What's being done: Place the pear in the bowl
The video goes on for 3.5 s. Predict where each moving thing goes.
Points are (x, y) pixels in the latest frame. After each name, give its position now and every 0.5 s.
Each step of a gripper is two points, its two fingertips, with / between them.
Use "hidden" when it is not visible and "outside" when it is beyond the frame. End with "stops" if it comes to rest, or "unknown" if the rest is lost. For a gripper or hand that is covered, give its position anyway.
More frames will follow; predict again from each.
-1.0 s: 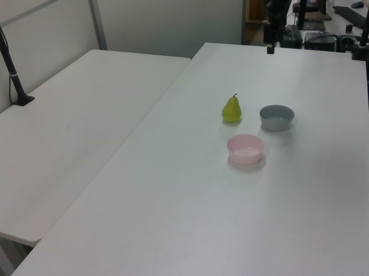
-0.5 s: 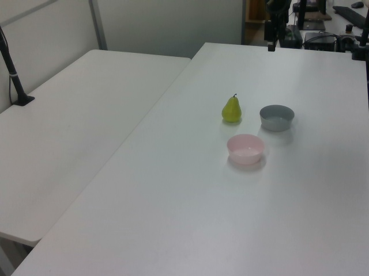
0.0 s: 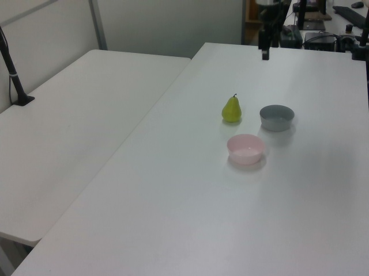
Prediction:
green pear: (232, 110) (232, 110) (232, 111) (225, 101) (230, 101) (237, 125) (240, 141) (241, 145)
gripper: (274, 49)/(265, 61) (247, 86)/(241, 100) (236, 107)/(230, 121) (229, 99)/(223, 112) (232, 91)/(228, 104) (238, 124)/(238, 139) (241, 137)/(243, 154) (243, 123)/(244, 142)

